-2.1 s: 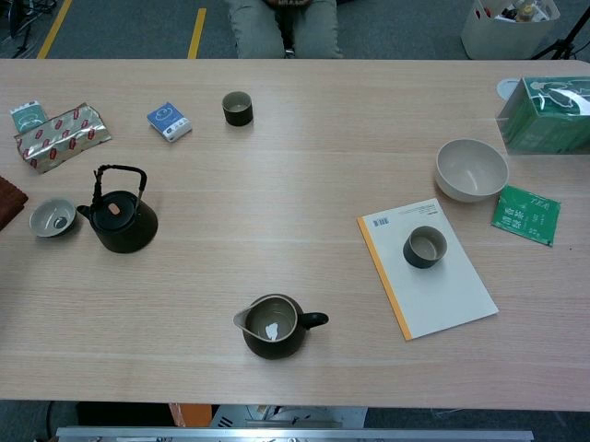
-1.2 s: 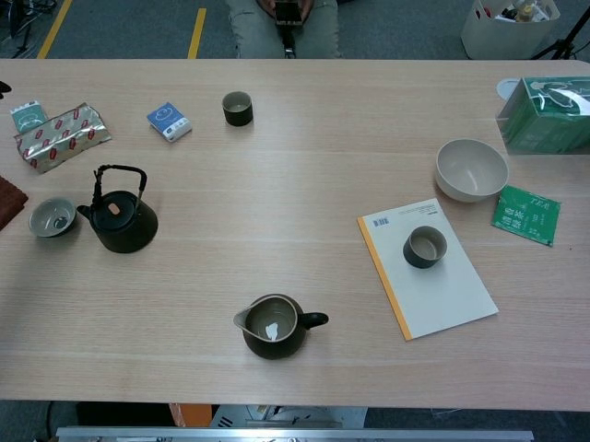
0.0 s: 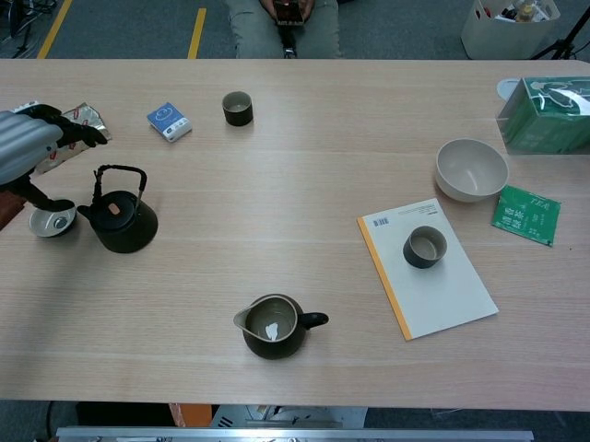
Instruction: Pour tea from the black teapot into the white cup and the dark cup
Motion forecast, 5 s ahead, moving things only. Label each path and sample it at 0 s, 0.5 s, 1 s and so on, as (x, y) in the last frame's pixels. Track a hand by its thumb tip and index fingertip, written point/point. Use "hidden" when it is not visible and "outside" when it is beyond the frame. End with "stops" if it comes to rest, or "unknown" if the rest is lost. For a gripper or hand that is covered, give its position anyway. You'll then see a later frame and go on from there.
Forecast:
black teapot: (121, 215) (121, 215) (130, 215) (145, 227) (146, 227) (146, 227) (145, 227) (130, 228) (107, 230) stops
left robot hand: (74, 204)/(106, 143) (53, 230)/(82, 177) (85, 231)/(114, 181) (115, 236)/(149, 181) (135, 233)/(174, 155) (145, 246)/(191, 178) (140, 265)/(188, 208) (124, 272)/(172, 220) (105, 277)/(154, 224) (111, 230)/(151, 169) (99, 235)/(136, 178)

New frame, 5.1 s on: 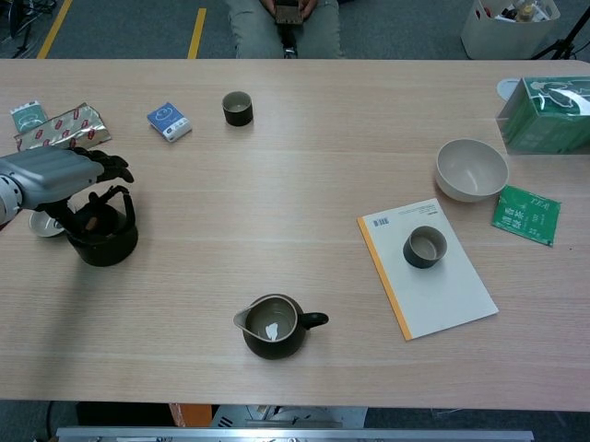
black teapot: (103, 231) (104, 232) (103, 240) (92, 252) (84, 256) (84, 258) (84, 258) (84, 258) (84, 258) (86, 258) (98, 257)
left robot hand: (96, 238)/(133, 181) (95, 245)/(126, 191) (93, 266)/(128, 212) (76, 290)/(117, 230) (62, 289)/(112, 227) (71, 278)/(125, 209) (61, 279)/(113, 211) (37, 271)/(85, 203) (26, 257)/(69, 189) (42, 254)/(84, 186) (61, 250)/(107, 184)

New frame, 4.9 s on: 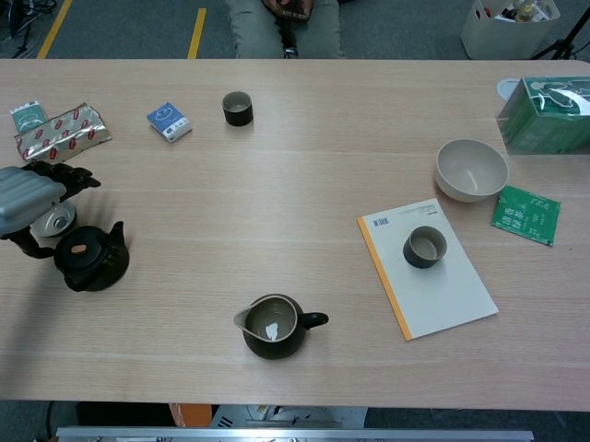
black teapot: (92, 257) (119, 259) (135, 262) (135, 262) (135, 262) (135, 262) (135, 260) (134, 246) (136, 236) stops
left robot hand: (55, 251)/(100, 184) (84, 248)/(130, 182) (100, 250)/(147, 179) (106, 265)/(157, 187) (121, 294)/(178, 215) (134, 300)/(188, 221) (133, 295)/(182, 217) (109, 279)/(156, 203) (98, 262)/(142, 186) (90, 264)/(135, 191) (82, 264)/(108, 218)

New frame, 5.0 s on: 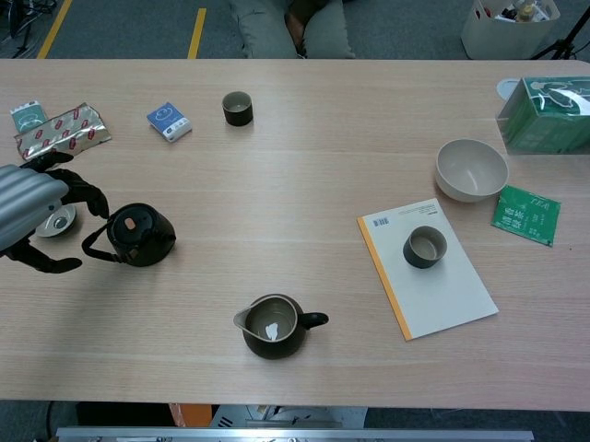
left robot hand: (81, 262)/(107, 216) (98, 281)/(125, 235) (100, 285)/(126, 238) (107, 289)/(130, 243) (110, 293)/(132, 248) (109, 293)/(131, 249) (102, 290)/(126, 246) (98, 297)/(123, 253) (100, 302)/(117, 262) (102, 303)/(105, 270) (110, 299)/(95, 279)

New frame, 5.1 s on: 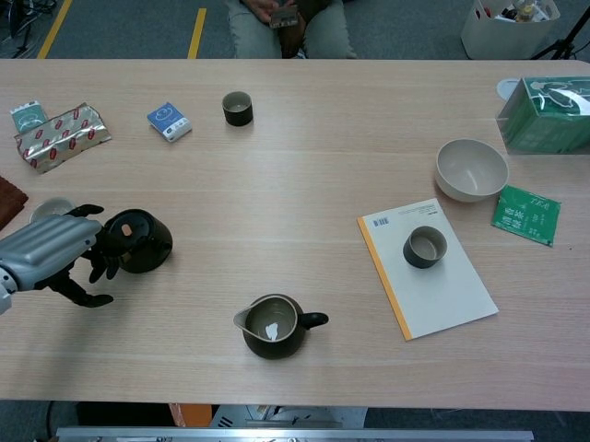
black teapot: (134, 241) (134, 241) (134, 243) (124, 239) (100, 203) (84, 182) (63, 166) (58, 161) (54, 160) (50, 161) (47, 163)
left robot hand: (112, 298)/(92, 281) (120, 291)/(81, 272) (146, 268)/(82, 261) (143, 224)/(72, 231) (117, 169)/(43, 181) (96, 153)/(22, 166) (73, 152)/(7, 155) (67, 150)/(4, 151) (62, 148)/(2, 149) (58, 148)/(1, 149) (56, 150)/(0, 150)
right robot hand: outside outside outside outside outside outside outside outside (588, 204)/(573, 147) (534, 229)/(501, 177) (483, 251)/(437, 204)

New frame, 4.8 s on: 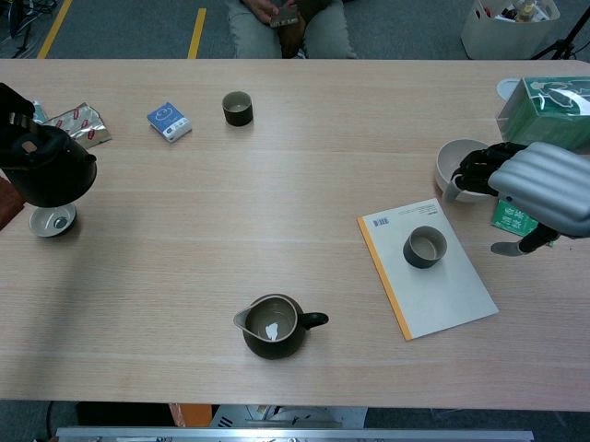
black teapot: (47, 161) (46, 165) (42, 166) (37, 165) (33, 163) (33, 157) (33, 152) (31, 152) (29, 153) (29, 157) (28, 158)
small dark cup: (425, 247) (425, 247) (425, 247) (423, 245) (409, 236) (358, 214) (302, 207) (269, 208) (250, 220) stops
left robot hand: (56, 149)/(0, 149) (55, 152)/(0, 152) (50, 155)/(0, 156) (44, 156)/(0, 157) (41, 154)/(0, 154) (41, 149)/(0, 148) (41, 143)/(0, 142) (39, 142)/(0, 141) (36, 144)/(0, 144) (34, 147)/(0, 147) (33, 149)/(0, 149)
right robot hand: (492, 248)/(446, 200) (469, 257)/(422, 210) (457, 267)/(411, 223) (439, 264)/(401, 225) (421, 252)/(395, 223) (370, 230)/(343, 200) (313, 222)/(286, 194) (281, 219)/(254, 195) (261, 230)/(235, 207) stops

